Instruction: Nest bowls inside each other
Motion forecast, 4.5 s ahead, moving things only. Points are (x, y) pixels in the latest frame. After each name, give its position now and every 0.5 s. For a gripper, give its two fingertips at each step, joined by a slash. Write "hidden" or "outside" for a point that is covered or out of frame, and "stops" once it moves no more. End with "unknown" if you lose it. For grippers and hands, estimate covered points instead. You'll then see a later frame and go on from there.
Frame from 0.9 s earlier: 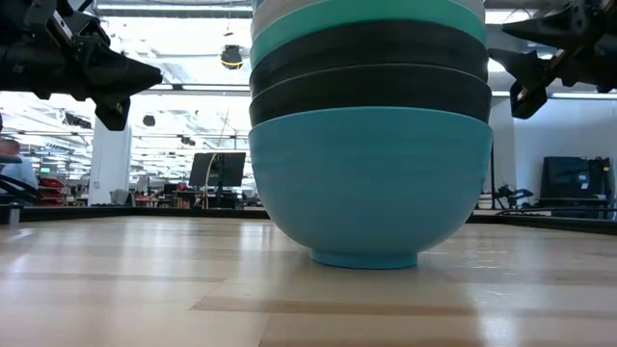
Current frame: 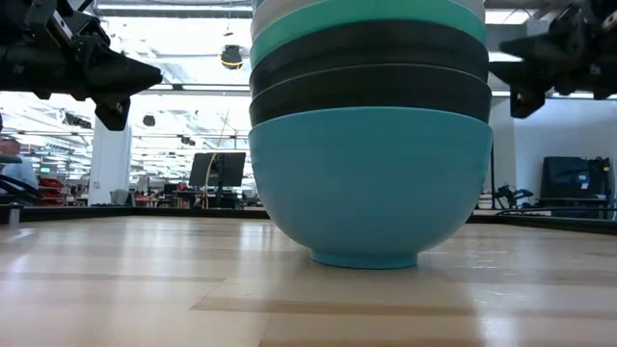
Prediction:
robot's right gripper: (499, 44)/(484, 63) (515, 39)/(494, 57) (529, 38)/(505, 56) (531, 62)/(507, 78) (527, 73)/(503, 86) stops

